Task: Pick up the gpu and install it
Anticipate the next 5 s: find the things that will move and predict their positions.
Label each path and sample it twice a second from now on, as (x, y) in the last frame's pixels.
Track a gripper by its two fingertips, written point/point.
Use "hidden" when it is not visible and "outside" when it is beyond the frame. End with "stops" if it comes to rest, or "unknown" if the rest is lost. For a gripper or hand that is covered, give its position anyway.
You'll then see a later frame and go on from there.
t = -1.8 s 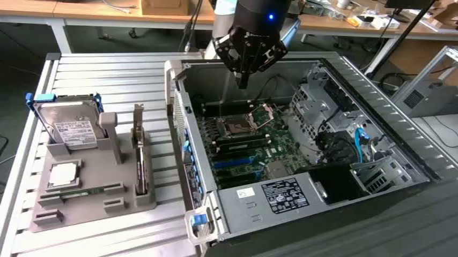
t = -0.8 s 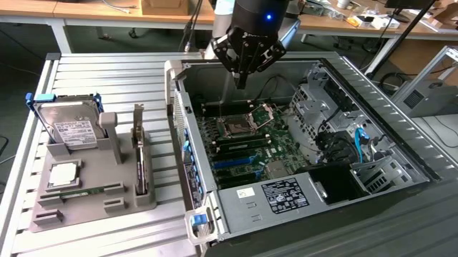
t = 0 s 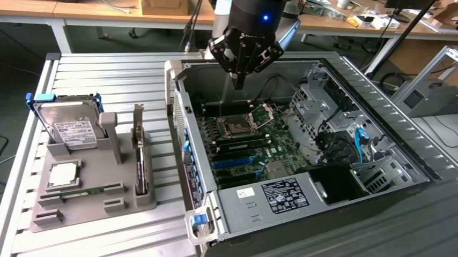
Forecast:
gripper: (247, 76)/(247, 76) (247, 76)/(247, 76) (245, 77)/(245, 77) (240, 78)/(240, 78) (235, 78)/(235, 78) (230, 79)/(230, 79) (228, 79)/(228, 79) (224, 80)/(224, 80) (219, 81)/(219, 81) (216, 81)/(215, 81) (212, 82)/(212, 82)

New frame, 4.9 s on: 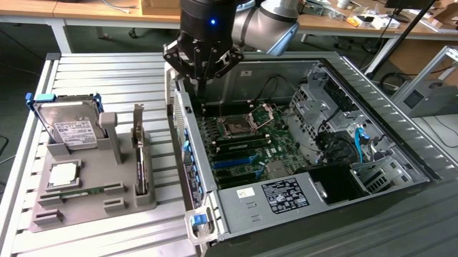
gripper: (213, 82)/(213, 82) (209, 82)/(209, 82) (207, 83)/(207, 83) (204, 83)/(204, 83) (201, 83)/(200, 83) (195, 84)/(195, 84) (187, 85)/(187, 85) (180, 85)/(179, 85) (171, 86)/(171, 86) (165, 87)/(165, 87) (160, 88)/(159, 88)

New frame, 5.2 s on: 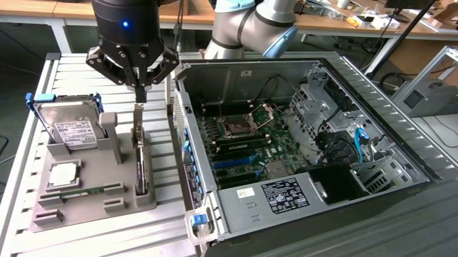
gripper: (159, 88)/(159, 88) (159, 90)/(159, 90) (160, 94)/(159, 94) (159, 98)/(159, 98) (159, 103)/(158, 103) (158, 106)/(157, 106) (158, 106)/(157, 106) (158, 106)/(157, 106) (158, 106)/(157, 106) (165, 106)/(150, 106) (167, 105)/(147, 106)

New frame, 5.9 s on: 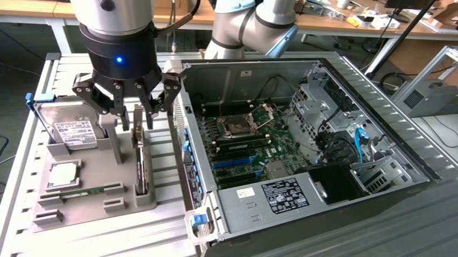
gripper: (166, 111)/(147, 112) (166, 114)/(147, 115) (166, 117)/(147, 118) (166, 121)/(148, 122) (166, 123)/(148, 124) (166, 123)/(148, 124) (166, 124)/(148, 125) (166, 124)/(148, 125) (166, 126)/(149, 127) stops

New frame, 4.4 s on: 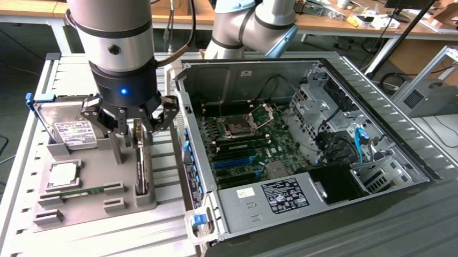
gripper: (167, 127)/(149, 128) (167, 128)/(149, 129) (167, 128)/(149, 129) (167, 130)/(149, 131) (167, 133)/(150, 134) (167, 135)/(150, 136) (168, 137)/(151, 138) (167, 138)/(151, 140) stops

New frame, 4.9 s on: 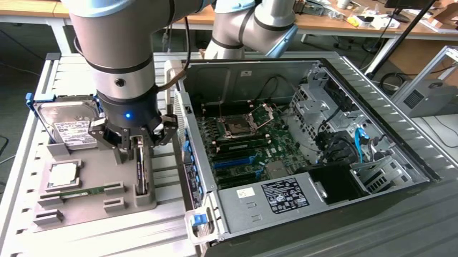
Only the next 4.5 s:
gripper: (168, 141)/(151, 142) (167, 141)/(151, 143) (166, 143)/(149, 144) (165, 145)/(149, 147) (166, 146)/(149, 147) (166, 149)/(150, 150) stops

